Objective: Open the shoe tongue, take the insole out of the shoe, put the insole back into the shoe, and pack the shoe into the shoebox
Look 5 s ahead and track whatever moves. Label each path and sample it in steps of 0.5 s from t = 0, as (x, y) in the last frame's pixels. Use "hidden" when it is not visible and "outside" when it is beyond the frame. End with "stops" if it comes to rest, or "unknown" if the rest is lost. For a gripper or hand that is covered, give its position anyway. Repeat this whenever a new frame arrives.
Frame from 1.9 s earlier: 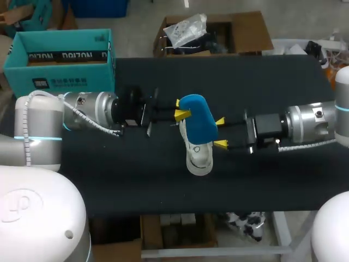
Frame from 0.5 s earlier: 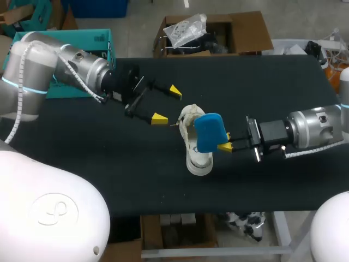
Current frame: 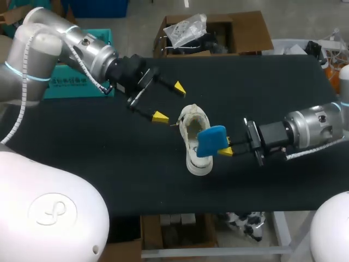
blue and cream insole: (212, 141) (212, 147) (212, 148) (212, 149) (210, 148) (206, 147) (203, 145) (201, 143) (199, 141) (194, 146) (194, 145)
robot's left gripper: (173, 103) (170, 105) (167, 106) (168, 105) (168, 105) (168, 105) (166, 115) (161, 124) (173, 137) (178, 140) (184, 144)
robot's right gripper: (222, 151) (221, 155) (220, 155) (219, 155) (219, 155) (219, 155) (210, 151) (213, 148) (210, 149) (205, 151) (205, 152)

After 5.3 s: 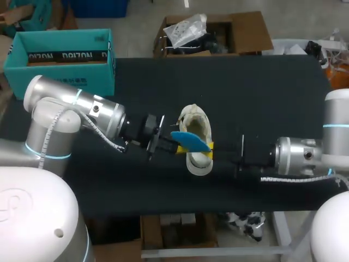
blue and cream insole: (194, 144) (198, 149) (201, 151) (200, 150) (198, 149) (198, 149) (200, 149) stops
robot's left gripper: (185, 146) (189, 143) (193, 142) (192, 138) (191, 136) (192, 135) (192, 137) stops
robot's right gripper: (205, 152) (207, 153) (209, 153) (208, 151) (205, 148) (205, 148) (207, 148) (208, 149) (208, 149) (208, 145) (208, 145)

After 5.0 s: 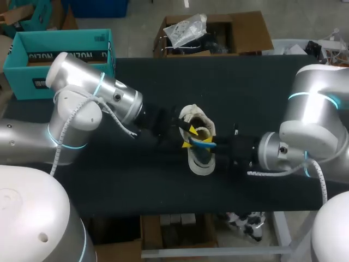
robot's left gripper: (191, 138) (192, 141) (192, 140) (192, 138) (191, 137) (195, 139) (193, 140) (193, 140) (191, 140) (179, 138) (170, 138)
robot's right gripper: (208, 145) (207, 147) (209, 149) (209, 146) (209, 145) (208, 147) (210, 149) (210, 148) (211, 149) (211, 155) (208, 155)

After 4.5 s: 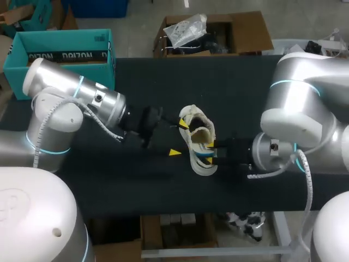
robot's left gripper: (180, 138) (170, 138) (163, 135) (160, 134) (150, 131) (153, 126) (153, 124) (154, 124) (154, 124) (164, 128) (176, 133)
robot's right gripper: (211, 154) (209, 155) (203, 159) (207, 162) (204, 151) (201, 155) (203, 161) (215, 148) (228, 142) (248, 138) (263, 134)

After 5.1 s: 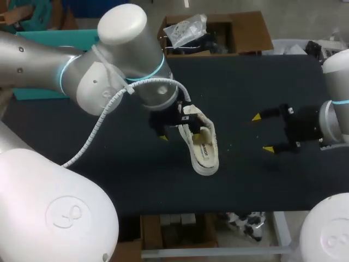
blue and cream insole: (200, 142) (200, 142) (201, 142) (197, 137) (181, 116) (167, 88) (149, 68) (104, 28) (75, 24) (61, 35) (68, 44)
white canvas shoe: (199, 140) (199, 140) (199, 139) (196, 134) (181, 114) (169, 85) (152, 64) (108, 26) (79, 23) (64, 34) (71, 43)
robot's left gripper: (180, 133) (187, 133) (190, 131) (189, 126) (173, 104) (161, 73) (143, 49) (98, 8) (68, 5) (55, 19) (60, 31)
robot's right gripper: (263, 134) (271, 136) (270, 140) (271, 134) (273, 132) (276, 122) (283, 114) (279, 117) (272, 107) (268, 105) (269, 108)

